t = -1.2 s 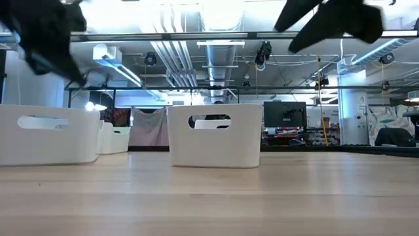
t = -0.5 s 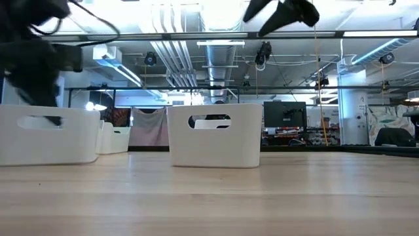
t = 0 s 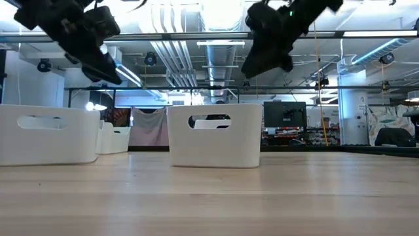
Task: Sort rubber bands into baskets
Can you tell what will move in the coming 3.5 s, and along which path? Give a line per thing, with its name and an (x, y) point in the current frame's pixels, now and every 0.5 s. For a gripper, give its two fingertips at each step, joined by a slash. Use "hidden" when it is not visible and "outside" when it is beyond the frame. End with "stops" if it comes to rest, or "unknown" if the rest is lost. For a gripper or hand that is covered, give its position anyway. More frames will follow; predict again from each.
robot's left gripper: (119, 85)/(114, 78) (144, 66)/(145, 63) (142, 67)/(142, 63) (118, 73)/(117, 69) (113, 73)/(112, 68) (115, 84)/(113, 79) (115, 89)/(114, 85) (115, 90)/(114, 86)
robot's right gripper: (244, 70)/(248, 74) (259, 50)/(259, 50) (310, 49)/(310, 49) (349, 38)/(349, 38) (341, 72)/(341, 72) (342, 88)/(342, 88) stops

